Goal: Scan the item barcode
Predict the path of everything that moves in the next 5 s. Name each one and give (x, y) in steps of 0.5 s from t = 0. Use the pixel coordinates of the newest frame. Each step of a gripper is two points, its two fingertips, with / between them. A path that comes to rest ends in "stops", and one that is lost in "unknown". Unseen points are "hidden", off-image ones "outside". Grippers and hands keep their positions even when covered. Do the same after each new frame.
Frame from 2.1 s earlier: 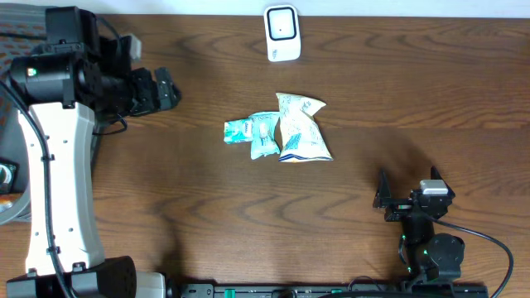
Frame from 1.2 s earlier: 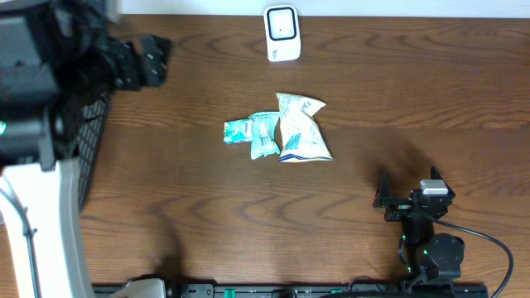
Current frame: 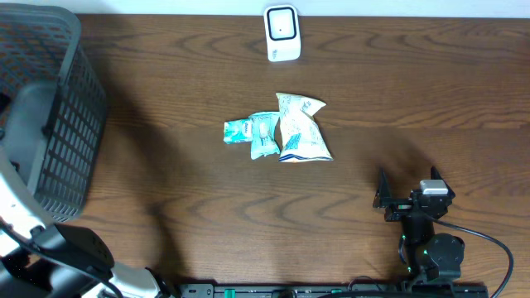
small orange packet: hidden hidden hidden hidden hidden hidden hidden hidden hidden (1, 131) (11, 62)
dark square packet with round white logo: hidden hidden (3, 175) hidden hidden hidden (14, 157) hidden hidden (14, 157) (14, 157)
robot's left gripper: outside outside/(10, 160) outside/(2, 163) outside/(11, 165) outside/(13, 166) outside/(10, 172) outside/(24, 172) (11, 203)/(22, 189) (19, 192)/(21, 189) outside/(1, 126) (14, 60)/(15, 56)

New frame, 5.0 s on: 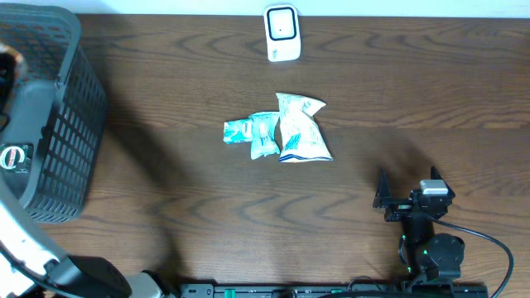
small orange packet: (11, 62) (131, 26) (219, 58) (239, 98) (240, 142) (244, 174) (244, 180) stops
robot's left gripper: (14, 60)/(15, 56) (142, 36)/(145, 35) (217, 67)/(221, 68) (238, 102)/(242, 103) (227, 124)/(250, 129) (218, 112)/(246, 117) (143, 53)/(182, 50) (31, 59)/(70, 36) outside/(10, 70) outside/(8, 93) outside/(2, 110)

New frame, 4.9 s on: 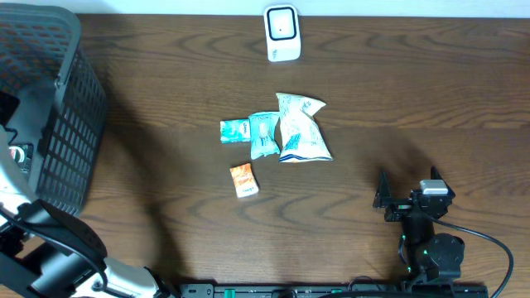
robot's left gripper: outside outside/(6, 105) outside/(15, 117) (2, 157)/(19, 126) outside/(12, 130) (3, 164)/(17, 131) (9, 166)/(22, 135) (11, 169)/(24, 138) (10, 168)/(23, 137) (13, 170)/(26, 139) (18, 167)/(27, 146)

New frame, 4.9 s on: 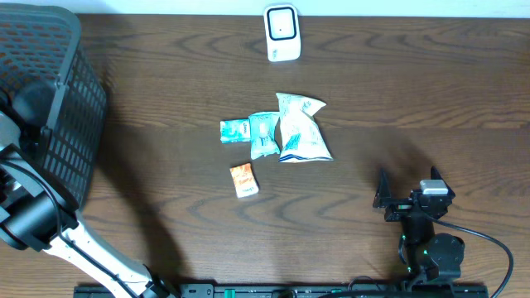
dark square packet with round white logo: hidden hidden hidden hidden (184, 81) (194, 123) (204, 135) stops
robot's left gripper: (17, 168)/(27, 144) (19, 159)/(27, 139) (1, 111)/(6, 86) (101, 52)/(116, 31) (175, 94)/(200, 87) (184, 124)/(208, 121) (180, 132)/(217, 128) (160, 116)/(205, 110) (140, 146)/(190, 138) (131, 192)/(179, 176) (122, 219)/(170, 197)

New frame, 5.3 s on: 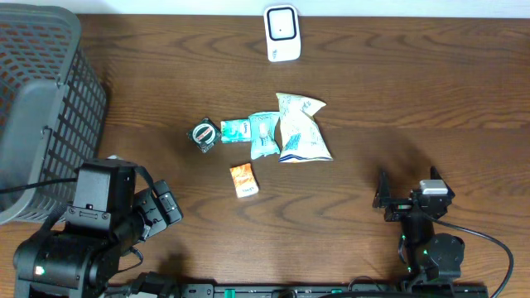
robot's right gripper: (382, 170)/(427, 167) (365, 174)/(384, 174) (375, 183)/(387, 163) (396, 159)/(431, 140) (344, 97)/(383, 90) (295, 122)/(334, 109) (302, 111)/(302, 111) (309, 140)/(309, 140) (323, 161)/(323, 161) (303, 98)/(303, 98) (306, 118)/(306, 118)

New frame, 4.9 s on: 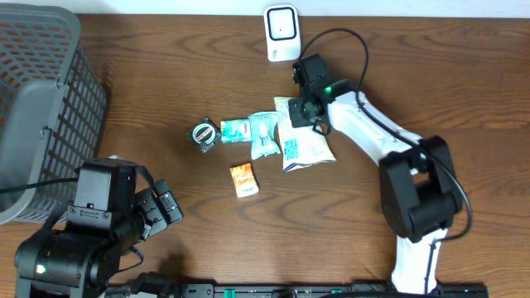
white snack bag with blue print: (302, 134) (302, 134) (302, 134) (305, 142) (306, 145) (307, 147) (307, 147) (309, 148) (316, 149) stops
robot's right gripper: (303, 115)/(303, 115) (323, 118)/(324, 118) (301, 113)/(303, 113) (306, 141)/(309, 140) (301, 150)/(312, 148) (316, 189)/(318, 189) (304, 139)/(313, 138) (301, 127)/(312, 126) (326, 119)/(343, 116) (319, 146)/(324, 145) (339, 159)/(340, 159)

